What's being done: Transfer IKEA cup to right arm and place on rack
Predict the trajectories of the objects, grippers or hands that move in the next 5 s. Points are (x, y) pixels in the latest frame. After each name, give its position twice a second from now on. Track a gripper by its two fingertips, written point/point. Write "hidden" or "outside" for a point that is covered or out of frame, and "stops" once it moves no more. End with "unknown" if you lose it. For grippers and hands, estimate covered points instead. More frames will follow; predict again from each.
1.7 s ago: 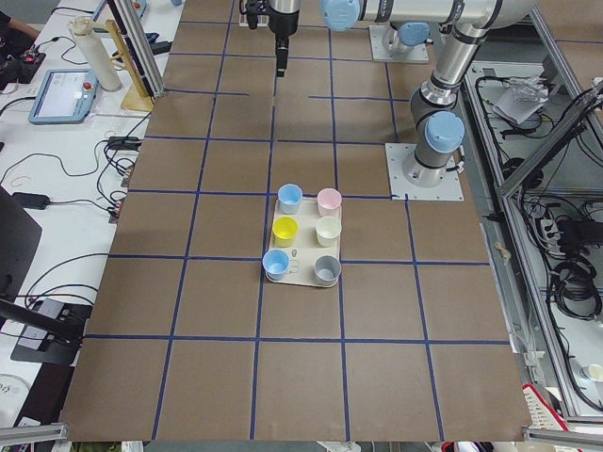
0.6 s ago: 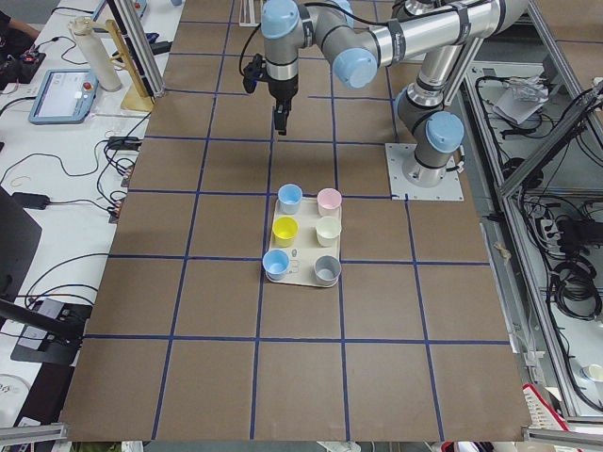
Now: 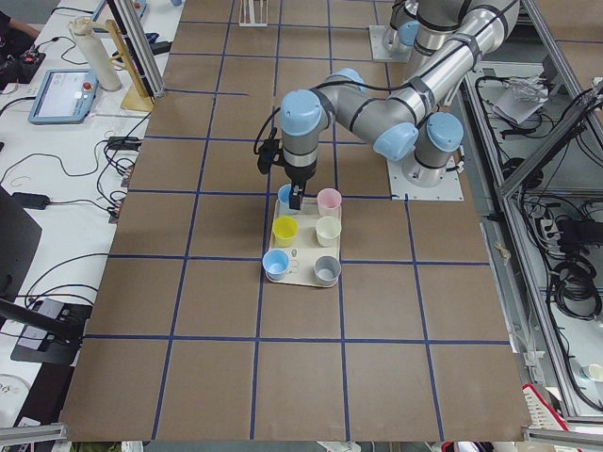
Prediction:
grey plastic cup: (327, 270) (327, 270) (327, 270) (327, 270) (327, 270) (324, 264) (322, 261) hidden hidden (294, 33) (302, 10)
robot's left gripper: (298, 208)/(304, 181) (309, 264)/(315, 234) (320, 301)/(325, 271) (325, 298)/(327, 270) (326, 286)/(327, 274) (324, 274)/(324, 274) (317, 256)/(317, 256) (300, 189)/(300, 189) (297, 113)/(297, 112) (298, 49)/(297, 49) (306, 11)/(306, 10)

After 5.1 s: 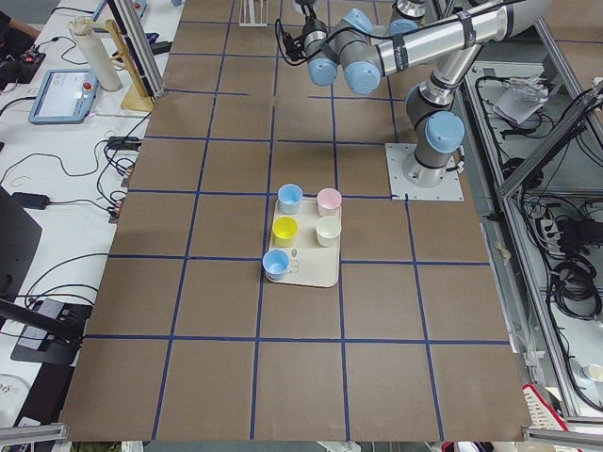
robot's left gripper: (309, 9)/(308, 8) outside outside outside stops

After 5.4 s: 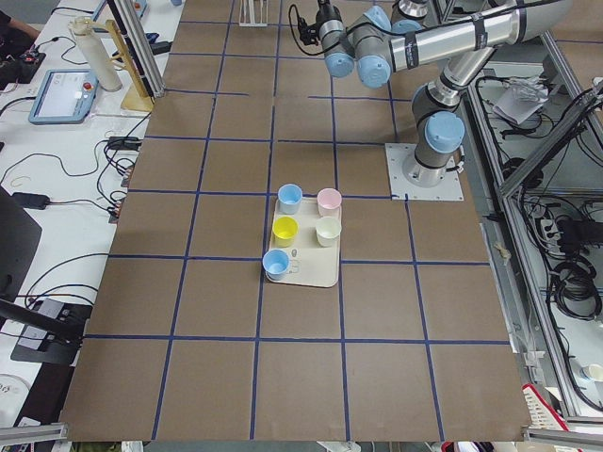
robot's left gripper: outside outside outside (317, 28)/(306, 3) (314, 67)/(304, 42) (296, 107)/(290, 83) (280, 89)/(279, 69) (281, 63)/(280, 44) (286, 65)/(285, 45) (290, 70)/(288, 50) (290, 68)/(287, 48)

